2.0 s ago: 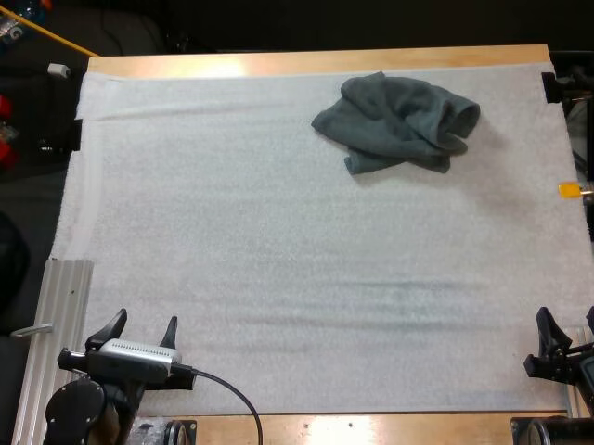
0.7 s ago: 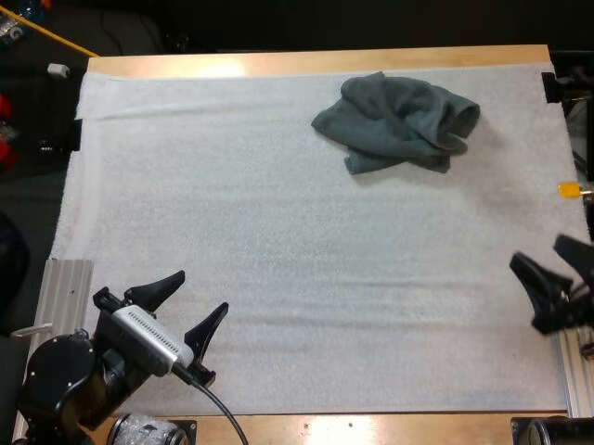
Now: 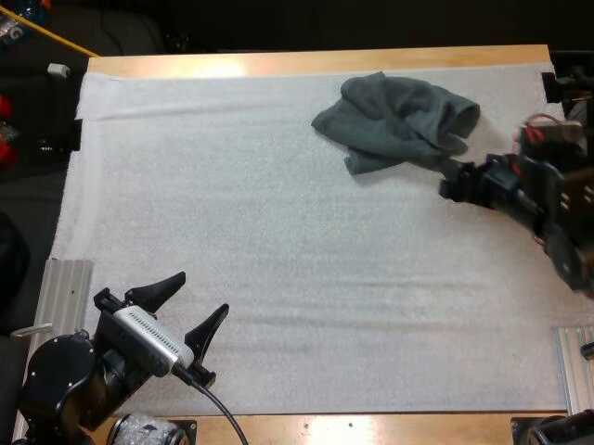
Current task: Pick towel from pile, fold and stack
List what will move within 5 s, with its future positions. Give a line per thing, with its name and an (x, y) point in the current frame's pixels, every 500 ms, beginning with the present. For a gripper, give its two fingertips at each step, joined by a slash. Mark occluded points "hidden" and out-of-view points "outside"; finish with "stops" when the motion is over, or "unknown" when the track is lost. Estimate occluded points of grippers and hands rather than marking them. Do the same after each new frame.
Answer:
dark gray towel: (394, 121) (394, 121) (394, 121) (412, 110) (458, 138) (445, 203) (378, 275) (342, 301) (351, 259) (353, 242) (353, 242)
robot's right gripper: (450, 166)/(492, 150) (427, 118)/(467, 107) (422, 143)/(450, 136) (451, 97)/(451, 97) (509, 64)/(509, 64) (498, 170)/(498, 170) (381, 257)/(381, 256) (350, 237)/(350, 236) (386, 173)/(387, 173) (388, 198)/(429, 181) (422, 224)/(462, 204)

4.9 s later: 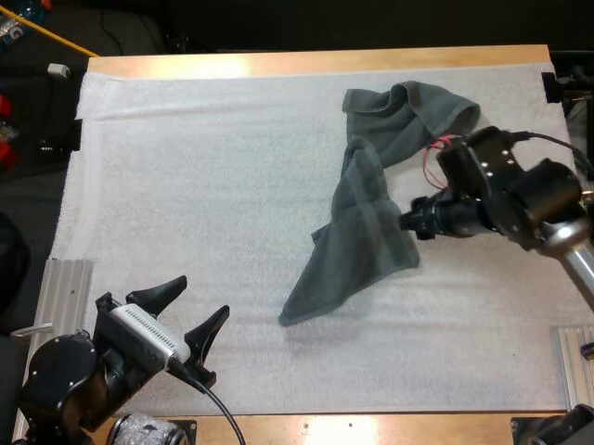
dark gray towel: (353, 242) (353, 242) (353, 242) (353, 242) (354, 244) (362, 252) (377, 265) (381, 269) stops
robot's left gripper: (186, 287)/(224, 311) (189, 306)/(225, 327) (190, 322)/(226, 340) (190, 327)/(226, 345) (190, 327)/(226, 345) (216, 331)/(246, 352) (255, 322)/(280, 329) (292, 326)/(320, 329) (302, 324)/(330, 320) (313, 321)/(334, 317) (324, 316)/(324, 316)
robot's right gripper: (418, 220)/(457, 200) (422, 249)/(460, 233) (414, 249)/(449, 250) (403, 253)/(432, 259) (415, 258)/(420, 259) (435, 278)/(437, 278) (451, 298)/(453, 297) (457, 316)/(459, 316) (457, 316)/(459, 316) (456, 315)/(458, 315) (451, 300)/(453, 300)

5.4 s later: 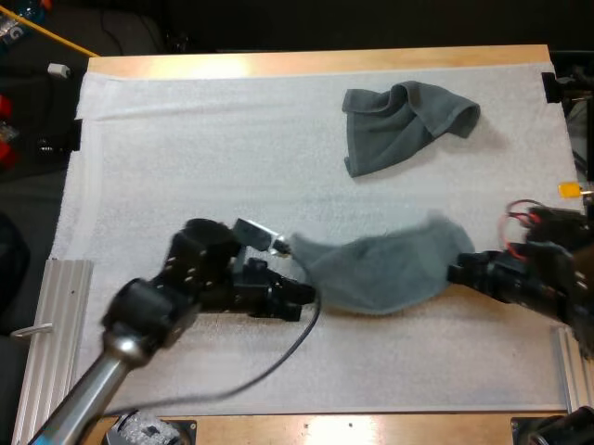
dark gray towel: (386, 268) (373, 337) (349, 346) (345, 326) (342, 307) (340, 293) (338, 285) stops
robot's left gripper: (316, 291)/(317, 291) (294, 348)/(295, 349) (289, 334)/(289, 334) (296, 258)/(296, 258) (279, 230)/(279, 230) (273, 218)/(286, 211) (273, 192)/(289, 187) (223, 244)/(247, 248) (196, 308)/(223, 312) (189, 334)/(217, 338) (194, 343)/(221, 347)
robot's right gripper: (467, 257)/(469, 257) (453, 311)/(455, 310) (424, 306)/(426, 305) (395, 256)/(397, 256) (408, 230)/(409, 231) (385, 204)/(401, 211) (393, 187)/(418, 185) (448, 241)/(478, 233) (485, 305)/(517, 296) (479, 341)/(509, 332) (449, 351)/(474, 350)

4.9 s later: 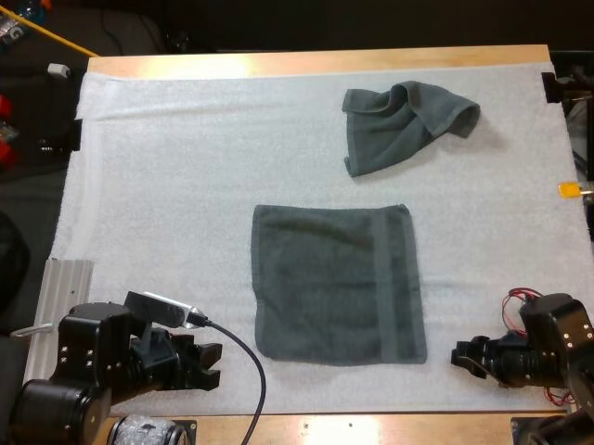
dark gray towel: (338, 285) (338, 285) (338, 285) (338, 286) (339, 287) (342, 291) (343, 291) (342, 295) (340, 301) (340, 294) (339, 274)
robot's left gripper: (193, 342)/(220, 345) (194, 344)/(221, 347) (196, 343)/(222, 346) (200, 343)/(226, 347) (204, 331)/(229, 337) (238, 352)/(259, 353) (265, 347)/(287, 344) (273, 349)/(294, 344) (278, 365)/(278, 365) (284, 358)/(284, 358) (283, 283)/(284, 283)
robot's right gripper: (454, 357)/(480, 355) (437, 344)/(460, 345) (414, 346)/(439, 346) (408, 347)/(432, 350) (419, 351)/(420, 351) (430, 355)/(431, 355) (430, 355)/(431, 355) (430, 355)/(431, 355) (429, 357)/(430, 357) (415, 347)/(416, 347) (396, 278)/(397, 278)

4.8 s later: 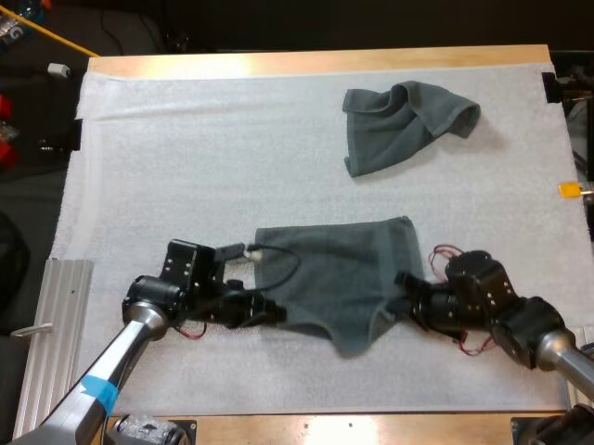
dark gray towel: (340, 278) (338, 267) (338, 264) stops
robot's left gripper: (287, 309)/(287, 309) (282, 268)/(282, 268) (280, 253)/(281, 253) (279, 245)/(280, 245) (285, 234)/(300, 225) (272, 231)/(289, 226) (243, 274)/(268, 273) (224, 334)/(251, 336) (221, 344)/(247, 346) stops
robot's right gripper: (395, 303)/(396, 303) (399, 257)/(399, 258) (405, 241)/(405, 242) (406, 231)/(406, 232) (397, 188)/(408, 201) (407, 220)/(429, 226) (430, 254)/(461, 249) (466, 276)/(503, 265) (439, 247)/(473, 235) (426, 237)/(453, 234) (410, 242)/(432, 245)

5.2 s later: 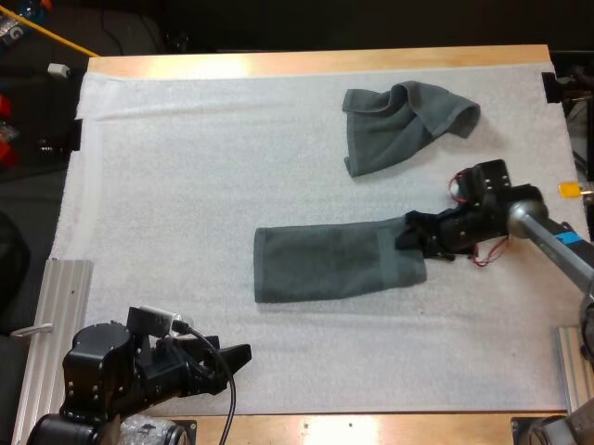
dark gray towel: (339, 261) (370, 265) (402, 270) (415, 273) (404, 272) (394, 272) stops
robot's left gripper: (220, 347)/(247, 348) (220, 347)/(247, 348) (220, 346)/(247, 348) (220, 346)/(247, 348) (220, 347)/(247, 348) (221, 348)/(247, 350) (221, 348)/(248, 350) (221, 348)/(248, 351) (221, 347)/(248, 351) (221, 333)/(250, 339) (231, 315)/(261, 316)
robot's right gripper: (399, 245)/(418, 248) (398, 254)/(400, 254) (490, 252)/(492, 251) (445, 256)/(447, 255) (394, 264)/(396, 264) (375, 257)/(412, 248) (376, 271)/(414, 263) (356, 294)/(391, 288) (358, 284)/(391, 274) (403, 295)/(441, 281) (453, 321)/(494, 305)

